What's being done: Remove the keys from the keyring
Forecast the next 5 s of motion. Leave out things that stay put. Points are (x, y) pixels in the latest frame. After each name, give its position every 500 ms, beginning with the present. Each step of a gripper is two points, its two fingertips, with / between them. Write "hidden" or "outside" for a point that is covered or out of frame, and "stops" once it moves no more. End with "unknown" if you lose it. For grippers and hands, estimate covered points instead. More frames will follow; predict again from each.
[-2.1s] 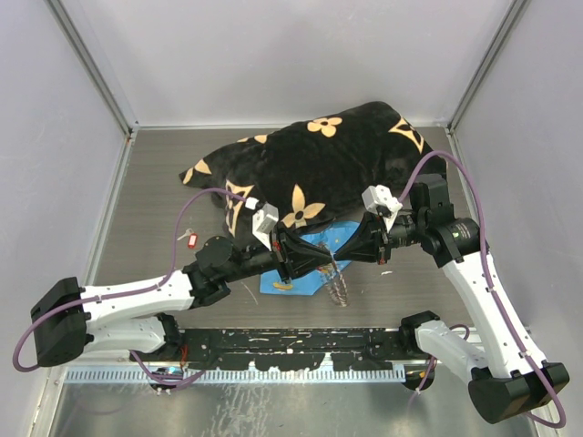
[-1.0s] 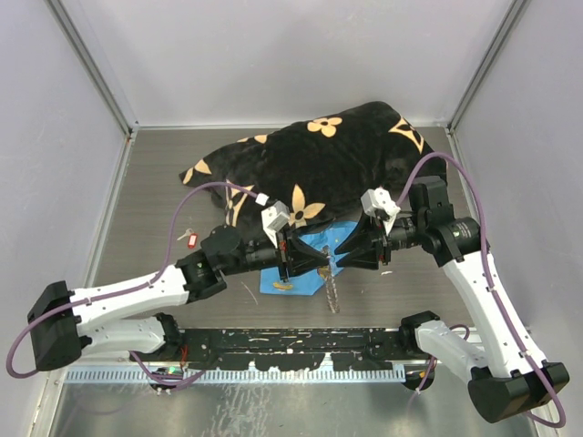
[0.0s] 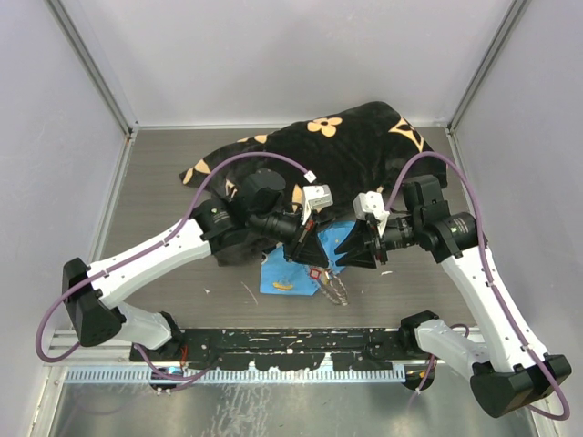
robot's left gripper: (328, 263)/(328, 264) (329, 264)/(329, 265) (330, 264)/(331, 264) (332, 264)/(332, 265) (332, 264)/(332, 264) (322, 254)/(325, 263) (313, 257)/(316, 265) (321, 254)/(323, 259) (324, 258)/(325, 262) (324, 261)/(325, 263) (324, 263)/(324, 263)

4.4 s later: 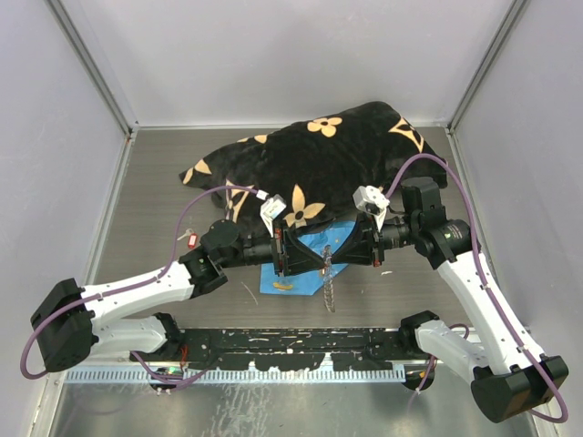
large metal keyring with small rings: (328, 279) (328, 278) (329, 276) (330, 274) (334, 273) (335, 270) (302, 278) (261, 289) (240, 287) (227, 280) (220, 277)
key with yellow tag: (322, 270) (321, 272) (320, 274) (280, 251) (220, 244) (189, 255) stops
robot's left gripper: (324, 261)/(324, 263) (324, 263)/(324, 263) (322, 265)/(322, 266) (281, 247)/(281, 247) (199, 235)/(200, 235) (176, 249)/(183, 237) (186, 226)/(197, 209) (173, 216)/(190, 197) (162, 228)/(186, 211) (185, 226)/(204, 212) (207, 189)/(231, 192)
robot's right gripper: (331, 259)/(331, 259) (331, 258)/(331, 258) (330, 256)/(330, 256) (333, 256)/(333, 256) (337, 254)/(337, 254) (340, 251)/(340, 251) (329, 253)/(329, 253) (265, 269)/(265, 269) (224, 259)/(226, 256) (256, 236)/(261, 207) (333, 163)/(356, 131)

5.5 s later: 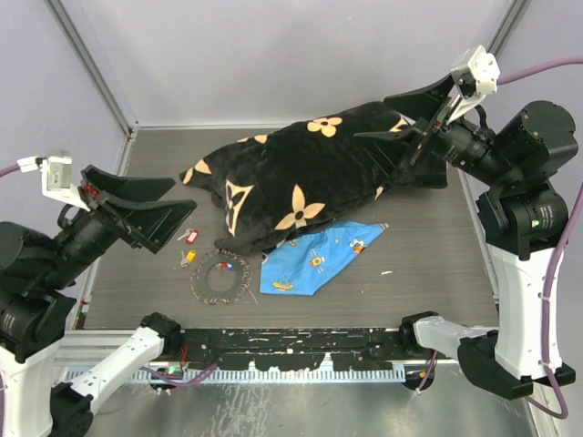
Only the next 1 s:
robot's left gripper: (178, 177)/(198, 195) (185, 180)/(204, 198) (186, 185)/(207, 203)

